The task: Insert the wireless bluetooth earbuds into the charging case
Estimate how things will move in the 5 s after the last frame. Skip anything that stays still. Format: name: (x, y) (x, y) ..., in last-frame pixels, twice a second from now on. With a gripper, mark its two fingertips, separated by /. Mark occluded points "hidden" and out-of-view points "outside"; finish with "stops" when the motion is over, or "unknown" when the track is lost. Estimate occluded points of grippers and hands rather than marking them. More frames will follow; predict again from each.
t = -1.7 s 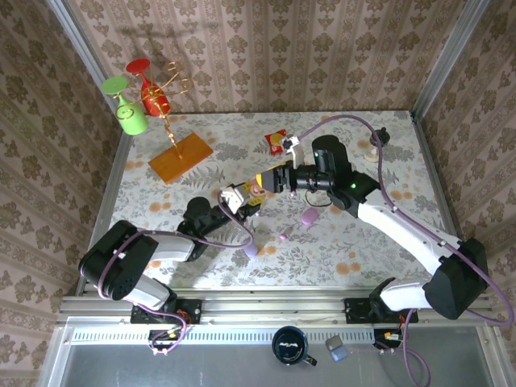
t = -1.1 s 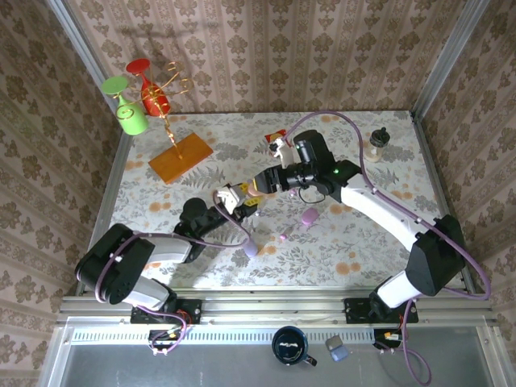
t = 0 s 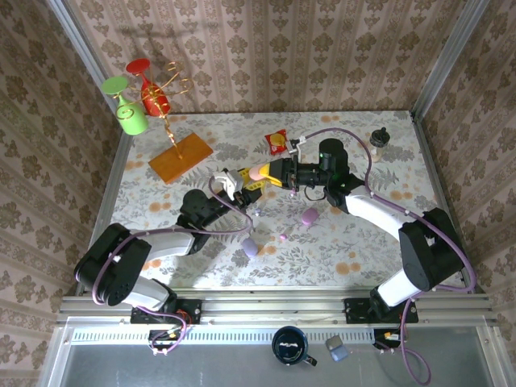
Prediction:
peach charging case: (257, 173) (280, 173) (302, 174) (320, 175) hidden (318, 177) (318, 177) (318, 177) (318, 177) hidden hidden
lavender charging case: (250, 248) (250, 248) (250, 248) (250, 248) (250, 248) (250, 248) (250, 248) (251, 248) (251, 248) (259, 229) (268, 205)
robot's left gripper: (258, 172)/(264, 180) (248, 170)/(268, 193) (256, 192)/(274, 215) (250, 199)/(272, 219) (227, 206)/(255, 214) (184, 217)/(212, 212) (173, 224)/(201, 217) (175, 225)/(202, 218) (176, 225)/(203, 219) (184, 214)/(210, 211) (227, 196)/(248, 206)
robot's right gripper: (261, 172)/(263, 175) (283, 170)/(285, 173) (321, 174)/(325, 178) (319, 169)/(326, 176) (312, 167)/(328, 172) (269, 219)/(287, 213) (242, 239)/(260, 229) (243, 244)/(257, 236) (244, 246)/(254, 240) (255, 224)/(265, 223) (270, 191)/(277, 195)

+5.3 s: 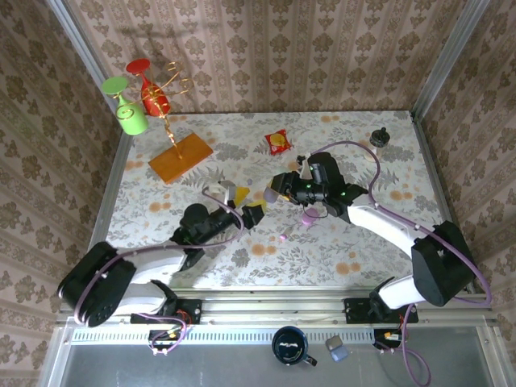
lavender charging case: (271, 194) (268, 193) (266, 191) (264, 186) (261, 180) (262, 180) (265, 170) (272, 172) stops
robot's left gripper: (249, 190)/(265, 201) (271, 188)/(277, 194) (271, 189)/(274, 192) (265, 186)/(266, 185) (265, 174)/(264, 173) (264, 174)/(264, 173) (253, 173)/(257, 173) (249, 178)/(270, 199) (261, 167)/(279, 186) (268, 165)/(279, 178) (272, 166)/(281, 178)
robot's right gripper: (270, 185)/(276, 190) (270, 184)/(275, 189) (272, 183)/(283, 187) (278, 170)/(280, 174) (267, 170)/(267, 174) (267, 171)/(267, 173) (272, 167)/(272, 169) (278, 169)/(279, 173) (280, 164)/(279, 167) (281, 165)/(280, 169) (279, 169)/(278, 173)

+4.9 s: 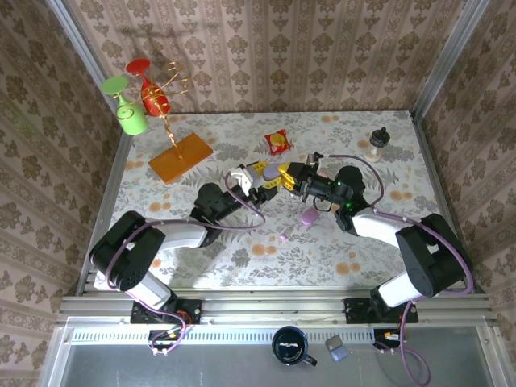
lavender charging case: (272, 172) (272, 172) (273, 171) (273, 171) (273, 171) (274, 171) (274, 171) (275, 171) (268, 177) (268, 190) (259, 190)
robot's left gripper: (272, 166)/(281, 178) (272, 166)/(281, 179) (271, 166)/(281, 179) (272, 169)/(281, 181) (272, 169)/(281, 181) (273, 169)/(282, 181) (273, 169)/(281, 179) (275, 170)/(281, 178) (268, 176)/(274, 184) (270, 191)/(273, 201) (270, 196)/(272, 205)
robot's right gripper: (279, 169)/(278, 173) (279, 169)/(278, 173) (280, 168)/(279, 172) (280, 168)/(280, 172) (280, 168)/(280, 172) (280, 169)/(280, 173) (280, 169)/(280, 173) (281, 169)/(280, 173) (286, 167)/(292, 174) (273, 205)/(285, 188) (274, 195)/(289, 179)

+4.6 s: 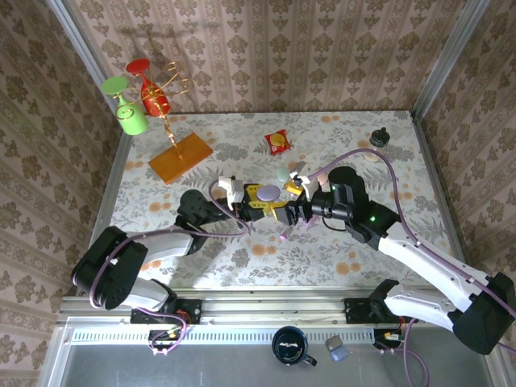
lavender charging case: (268, 193) (256, 190) (244, 186) (229, 183) (205, 178) (198, 177) (198, 177) (197, 176) stops
robot's left gripper: (270, 192)/(272, 202) (270, 197)/(272, 206) (264, 198)/(266, 207) (230, 185)/(235, 192) (207, 181)/(213, 186) (201, 180)/(208, 185) (202, 180)/(208, 185) (201, 180)/(208, 185) (200, 180)/(207, 184) stops
robot's right gripper: (272, 204)/(285, 187) (275, 191)/(290, 176) (278, 183)/(294, 170) (279, 181)/(295, 181) (254, 206)/(271, 203) (251, 211)/(268, 203) (256, 213)/(272, 203) (263, 212)/(279, 203) (268, 213)/(284, 203) (254, 206)/(270, 196) (256, 209)/(264, 200)

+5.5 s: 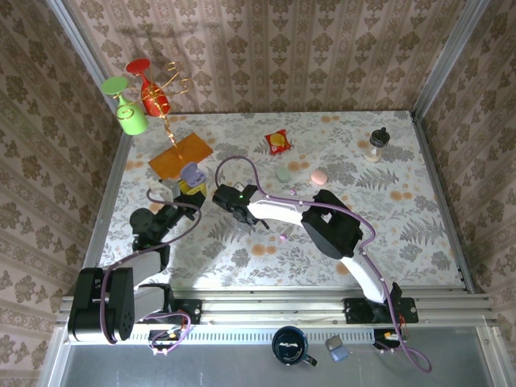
lavender charging case: (193, 175) (195, 177) (212, 181) (236, 186) (247, 190) (248, 191) (248, 191) (247, 191) (242, 192) (235, 195) (228, 198)
first lavender earbud: hidden hidden hidden hidden (254, 194) (252, 194) (251, 193) (248, 193) (244, 196) (237, 199) (231, 203)
robot's left gripper: (197, 179)/(204, 183) (199, 181)/(206, 186) (214, 185)/(220, 190) (238, 190)/(242, 198) (249, 194)/(252, 202) (251, 196)/(254, 204) (252, 196)/(254, 204) (250, 194)/(253, 202) (235, 197)/(239, 205) (229, 199)/(234, 207) (227, 200)/(232, 208)
robot's right gripper: (259, 209)/(263, 203) (261, 207)/(264, 204) (277, 199)/(281, 197) (268, 195)/(272, 194) (256, 193)/(259, 192) (255, 193)/(259, 192) (254, 190)/(258, 189) (251, 189)/(259, 186) (269, 176)/(281, 176) (257, 179)/(265, 182) (248, 178)/(255, 182)

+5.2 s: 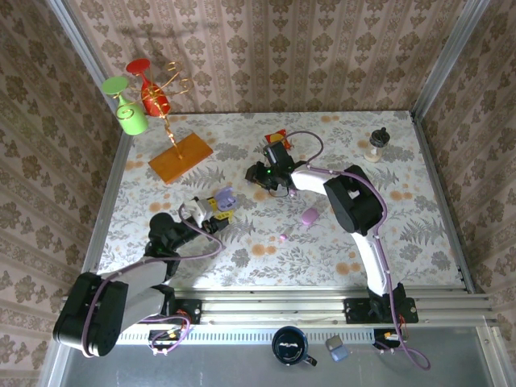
lavender charging case: (226, 199) (226, 200) (226, 199) (231, 197) (238, 197) (239, 197) (239, 197) (239, 197) (241, 196) (244, 193) (248, 189)
first lavender earbud: (228, 204) (229, 205) (228, 204) (233, 203) (240, 202) hidden hidden hidden (243, 202) hidden hidden
second lavender earbud: (249, 181) (249, 181) (251, 186) (258, 186) (254, 193) hidden hidden hidden (245, 197) hidden hidden
robot's left gripper: (227, 201)/(232, 209) (227, 202)/(233, 209) (227, 202)/(232, 210) (231, 200)/(237, 207) (239, 200)/(244, 207) (239, 199)/(244, 206) (239, 199)/(244, 206) (239, 198)/(245, 205) (240, 197)/(245, 205) (244, 198)/(249, 206) (247, 189)/(252, 196)
robot's right gripper: (247, 177)/(253, 180) (247, 180)/(251, 182) (248, 182)/(250, 183) (263, 182)/(266, 183) (257, 189)/(260, 189) (241, 193)/(245, 193) (240, 197)/(244, 196) (235, 199)/(241, 197) (245, 185)/(255, 183) (242, 182)/(251, 180) (255, 183)/(268, 184)

